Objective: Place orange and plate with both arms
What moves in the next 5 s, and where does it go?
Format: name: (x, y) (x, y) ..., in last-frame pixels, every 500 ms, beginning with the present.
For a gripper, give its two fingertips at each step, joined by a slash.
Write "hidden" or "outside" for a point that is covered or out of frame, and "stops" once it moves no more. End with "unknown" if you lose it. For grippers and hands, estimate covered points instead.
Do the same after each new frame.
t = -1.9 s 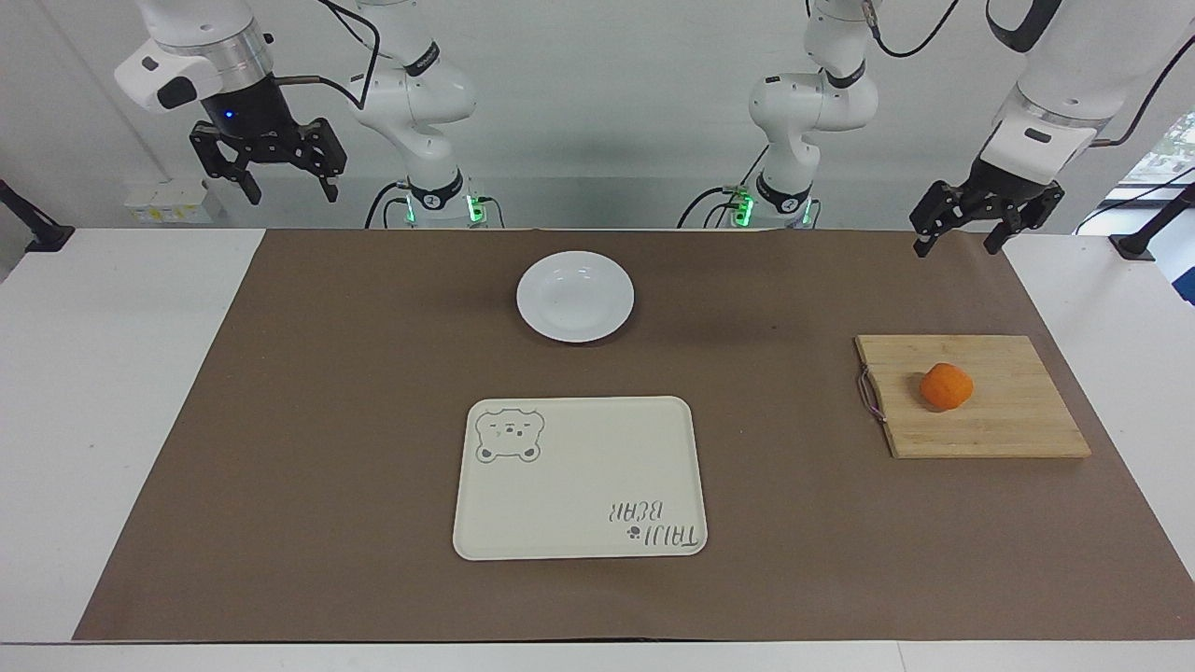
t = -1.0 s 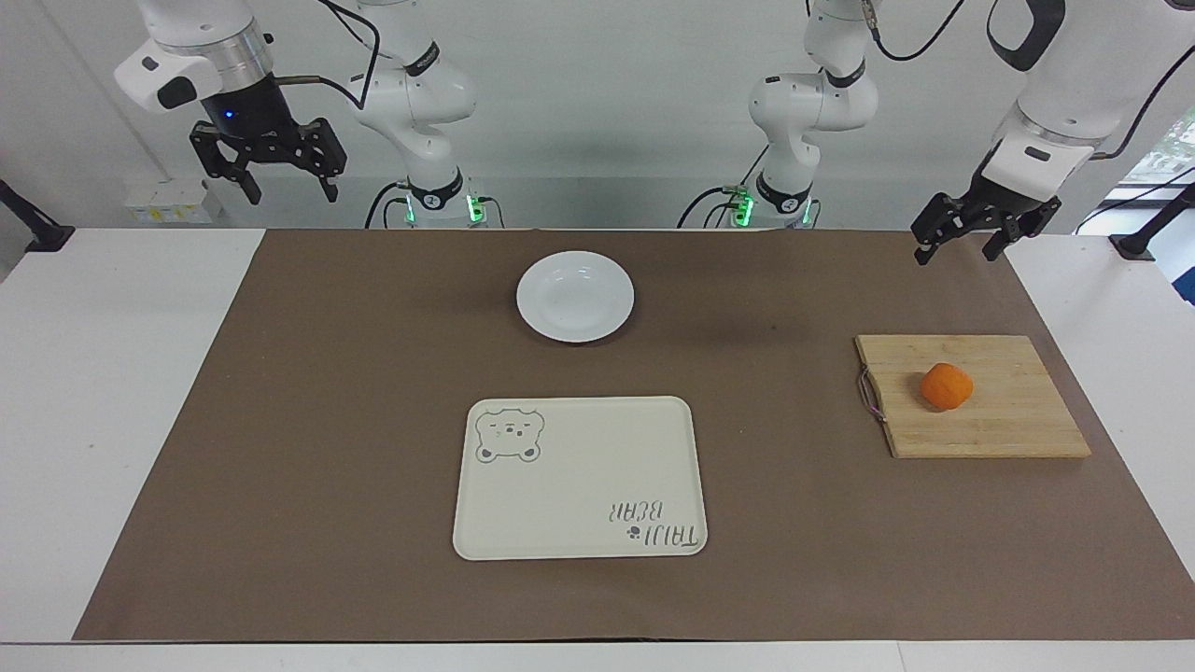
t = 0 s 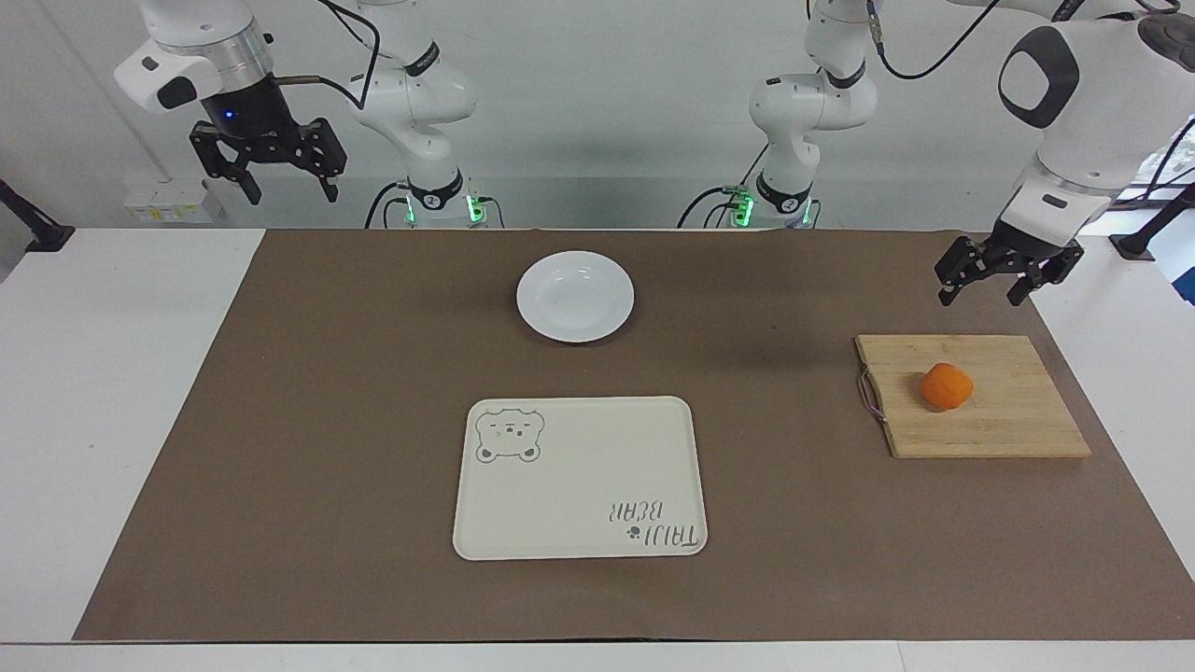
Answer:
orange: (947, 386) (947, 386) (947, 386) (947, 386) (948, 386) (950, 386) (965, 382) (985, 354) (959, 302) (873, 273) (779, 278)
right gripper: (945, 304)/(1014, 304) (960, 331)/(1027, 334) (952, 351)/(1016, 357) (941, 368)/(998, 375) (928, 382)/(982, 387) (923, 391)/(978, 390) (934, 386)/(994, 381) (949, 357)/(1018, 352) (920, 308)/(996, 296) (836, 280)/(908, 265) (748, 283)/(810, 275)

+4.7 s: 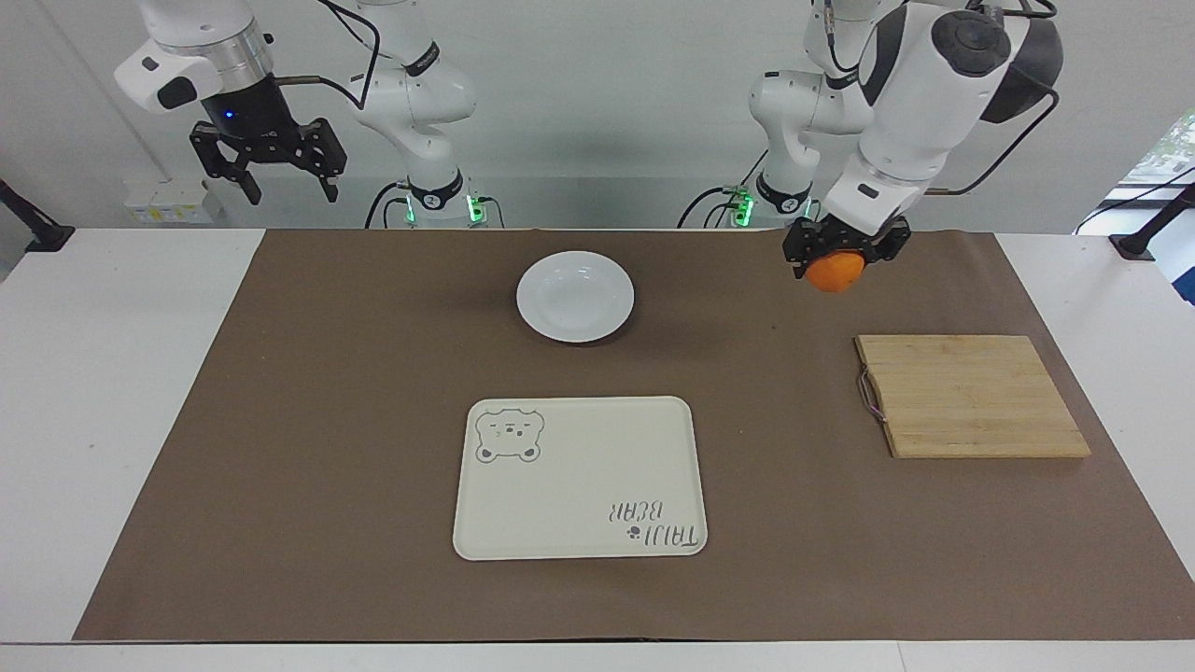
orange: (835, 269) (747, 283) (660, 295) (591, 291) (562, 300) stops
left gripper: (254, 203)/(332, 202) (254, 203)/(332, 202) (254, 203)/(332, 202) (254, 203)/(332, 202) (254, 203)/(332, 202) (254, 203)/(332, 202) (254, 203)/(332, 202) (257, 205)/(335, 202) (320, 236)/(386, 222) (403, 278)/(454, 257) (454, 303)/(489, 276)
right gripper: (799, 276)/(868, 261) (718, 287)/(776, 283) (634, 295)/(686, 300) (567, 293)/(614, 297) (539, 300)/(587, 304) (579, 283)/(633, 285) (705, 321)/(765, 322) (826, 330)/(893, 333) (910, 310)/(981, 313) (932, 273)/(999, 274) (939, 243)/(1008, 244)

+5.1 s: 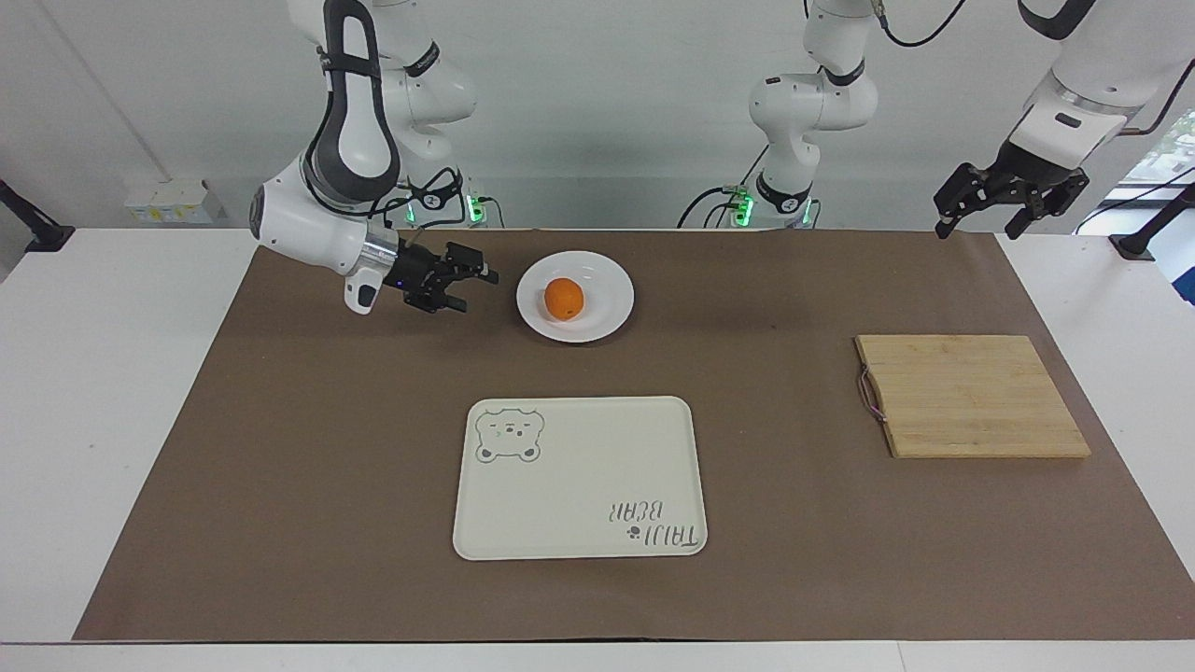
orange: (564, 299) (564, 299) (564, 299) (564, 299) (575, 311) (596, 317) (590, 329) (577, 400) (590, 461) (612, 445) (602, 431)
white plate: (575, 297) (575, 297) (575, 297) (577, 297) (581, 295) (583, 309) (584, 341) (580, 409) (583, 455) (583, 457) (579, 446)
left gripper: (465, 308)/(497, 280) (501, 312)/(525, 286) (523, 308)/(540, 288) (530, 305)/(543, 293) (532, 306)/(541, 298) (531, 318)/(539, 312) (527, 351)/(535, 343) (518, 408)/(526, 402) (521, 451)/(528, 445) (523, 455)/(531, 448) (517, 448)/(528, 438)

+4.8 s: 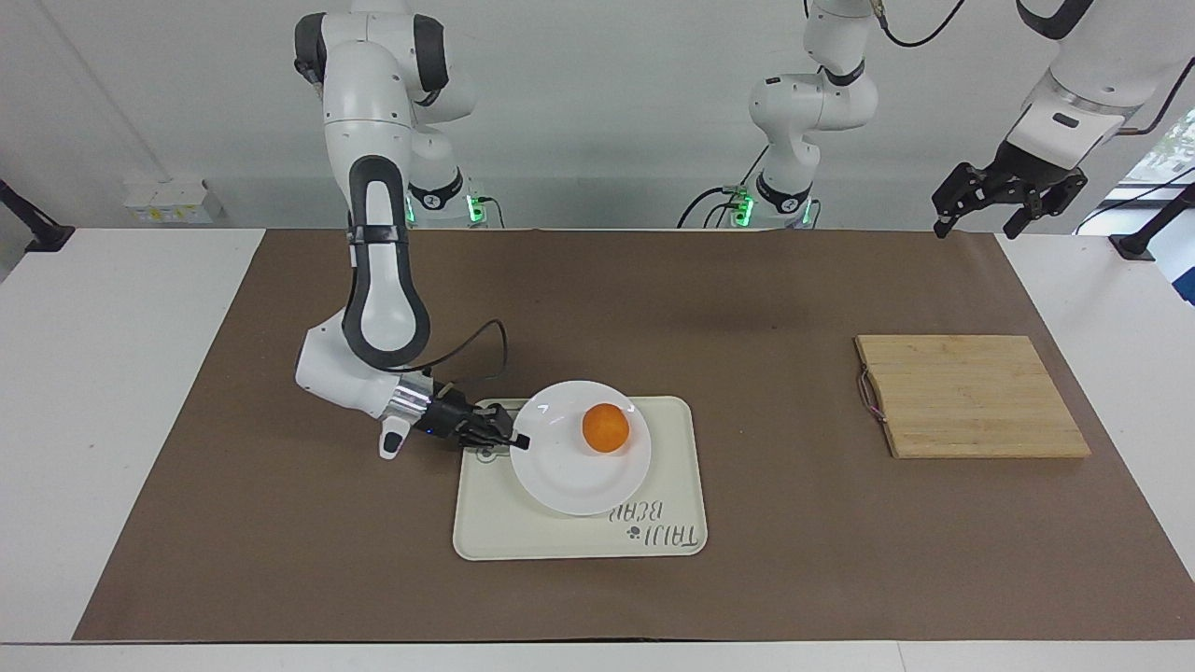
left gripper: (521, 448)/(528, 442) (509, 448)/(526, 431) (423, 436)/(471, 421) (346, 395)/(406, 387) (281, 352)/(347, 350) (246, 293)/(316, 291) (243, 251)/(319, 250) (246, 228)/(326, 228) stops

